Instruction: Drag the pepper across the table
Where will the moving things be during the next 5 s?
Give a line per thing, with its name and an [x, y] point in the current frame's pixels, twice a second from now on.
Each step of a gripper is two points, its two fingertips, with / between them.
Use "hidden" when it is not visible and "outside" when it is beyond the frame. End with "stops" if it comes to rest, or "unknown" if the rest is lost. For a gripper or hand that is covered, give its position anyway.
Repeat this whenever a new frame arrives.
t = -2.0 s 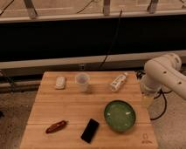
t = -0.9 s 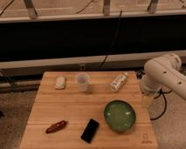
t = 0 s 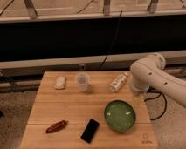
robot's right gripper: [134, 108]/[127, 87] [128, 109]/[119, 89] [121, 111]/[110, 91] [112, 112]/[99, 94] [101, 113]/[86, 97] [94, 115]/[78, 100] [86, 118]/[69, 104] [79, 122]/[62, 109] [74, 126]/[56, 114] [71, 130]/[53, 118] [70, 132]/[51, 122]

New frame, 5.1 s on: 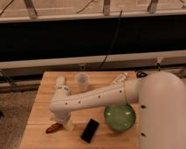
red chili pepper: [57, 127] [57, 127] [57, 127] [57, 127] [57, 127] [57, 129] [57, 131] [61, 127] [65, 123] [68, 121] [70, 118]
robot's right gripper: [70, 133]/[51, 123] [69, 133]/[51, 124] [69, 133]/[50, 125] [70, 133]/[50, 125] [69, 133]/[50, 126] [66, 132]/[54, 127] [61, 129]/[58, 127] [64, 124]/[62, 124] [69, 122]/[67, 121] [72, 120]/[70, 119] [74, 117]/[72, 116]

